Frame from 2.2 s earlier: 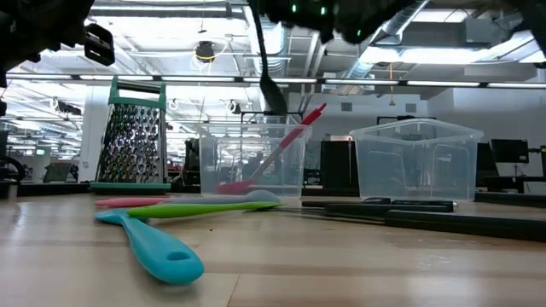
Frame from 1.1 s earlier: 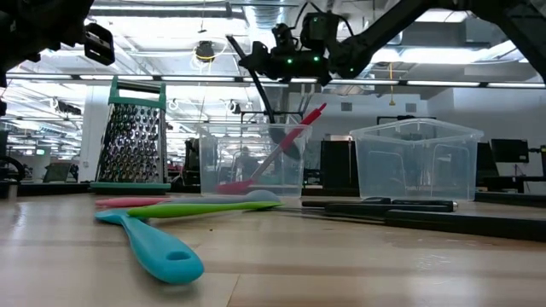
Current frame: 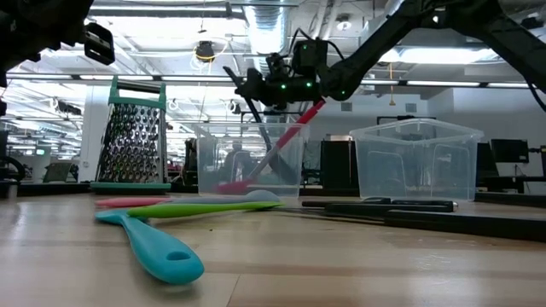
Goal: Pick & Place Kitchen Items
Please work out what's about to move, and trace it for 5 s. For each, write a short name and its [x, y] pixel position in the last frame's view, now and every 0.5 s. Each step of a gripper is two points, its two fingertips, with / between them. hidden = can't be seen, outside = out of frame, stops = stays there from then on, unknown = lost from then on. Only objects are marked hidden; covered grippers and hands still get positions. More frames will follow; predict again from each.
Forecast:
black spoon: [267, 138] [260, 151] [254, 163] [251, 168] stops
green spatula: [201, 209] [201, 209] [201, 209] [201, 209] [201, 209] [201, 209] [201, 209] [198, 206] [189, 198] [205, 136] hidden
robot's right gripper: [235, 89]/[239, 91] [234, 89]/[240, 91] [247, 38]/[257, 45] [312, 4]/[319, 19] [320, 92]/[321, 101] [321, 172]/[314, 169] [247, 187]/[238, 178] [256, 219]/[248, 212] [244, 211]/[243, 210] [232, 89]/[232, 89] outside

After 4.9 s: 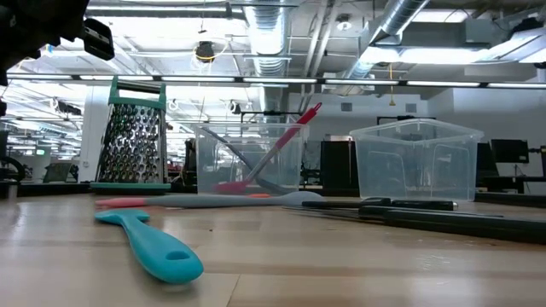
green spatula: hidden hidden [362, 8] [403, 60] [427, 101] [425, 114] [427, 132] [425, 147] [418, 144] [418, 145] [415, 158]
clear plastic bin: [416, 161] [416, 161] [416, 161] [416, 161] [416, 161] [416, 161] [416, 161] [414, 161] [408, 161] [407, 161] [404, 162]
robot's right gripper: outside outside outside [424, 66]/[424, 65] [446, 106]/[446, 105] [433, 111]/[432, 110] [442, 127]/[441, 127] [444, 143]/[443, 143] [434, 139]/[434, 139] [433, 143]/[433, 142] [428, 143]/[429, 142]

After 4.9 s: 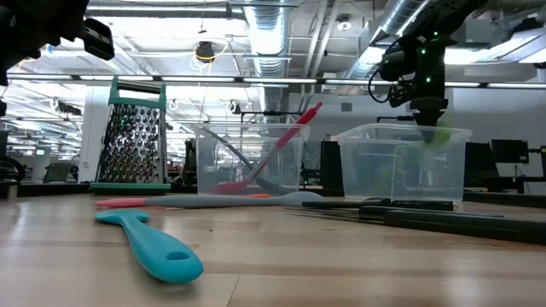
green spatula: [415, 154] [418, 180] [418, 182] [420, 187] [420, 189] stops
grey spoon: [235, 200] [235, 200] [235, 200] [235, 200] [236, 200] [236, 200] [239, 200] [249, 194] [236, 152] [138, 49] [195, 81]
robot's right gripper: [428, 143]/[429, 143] [412, 128]/[414, 127] [325, 24]/[329, 34] [226, 48]/[226, 59] [162, 125]/[163, 128] [152, 189]/[152, 185] [159, 216]/[159, 214] [160, 214]/[161, 213] [157, 94]/[158, 96] outside outside

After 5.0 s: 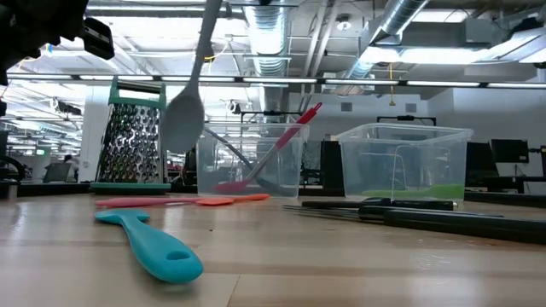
black spoon: [251, 168] [251, 168] [251, 168] [251, 168] [251, 168] [251, 168] [236, 166] stops
grey spoon: [195, 81] [200, 63] [238, 51] [244, 114] [239, 127] [233, 141] [230, 151] [238, 166] stops
red ladle with metal shaft: [267, 158] [267, 158] [267, 158] [267, 158] [267, 158] [266, 158] [252, 157] stops
clear plastic bin: [249, 159] [249, 159] [249, 159] [249, 159] [249, 159] [249, 159] [234, 159] stops
robot's right gripper: outside outside outside [257, 48]/[257, 48] [241, 73]/[241, 73] [242, 79]/[244, 80] [250, 104]/[253, 104] [257, 86]/[264, 89] outside [164, 80]/[166, 88] [201, 146]/[205, 145]

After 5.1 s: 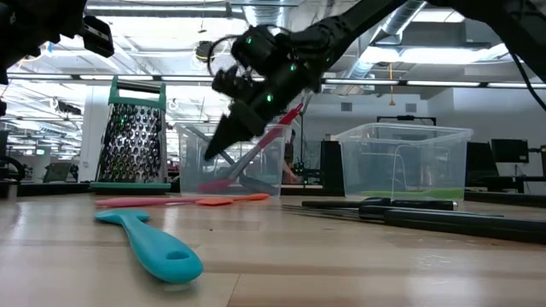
orange spatula: [232, 200] [232, 200] [237, 200] [242, 200] [242, 200] [243, 200] [247, 200] [258, 200] [264, 200] stops
robot's right gripper: [203, 157]/[207, 155] [203, 188]/[206, 183] [225, 203]/[228, 200] [216, 185]/[218, 187] [217, 173]/[213, 168] [233, 189]/[227, 184] [241, 215]/[236, 211] [254, 220]/[252, 219] [248, 212]/[248, 212] [214, 174]/[214, 174] [223, 183]/[217, 179]

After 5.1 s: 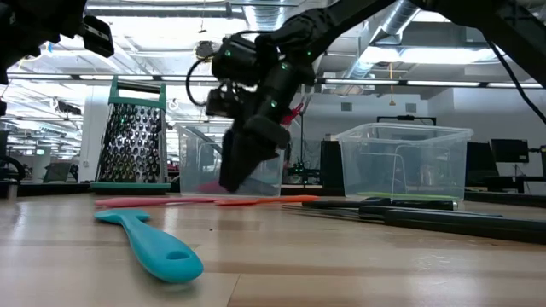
orange spatula: [264, 200] [264, 200] [269, 197] [267, 194] [236, 200] [236, 200] [238, 200] [251, 201] [265, 203] stops
robot's right gripper: [228, 190]/[221, 185] [254, 220]/[249, 215] [254, 219]/[253, 218] [239, 200]/[238, 199] [216, 120]/[216, 120] [226, 173]/[223, 170] [256, 202]/[251, 198] [282, 216]/[279, 216] [283, 219]/[283, 219] [267, 198]/[267, 198] [210, 176]/[212, 176]

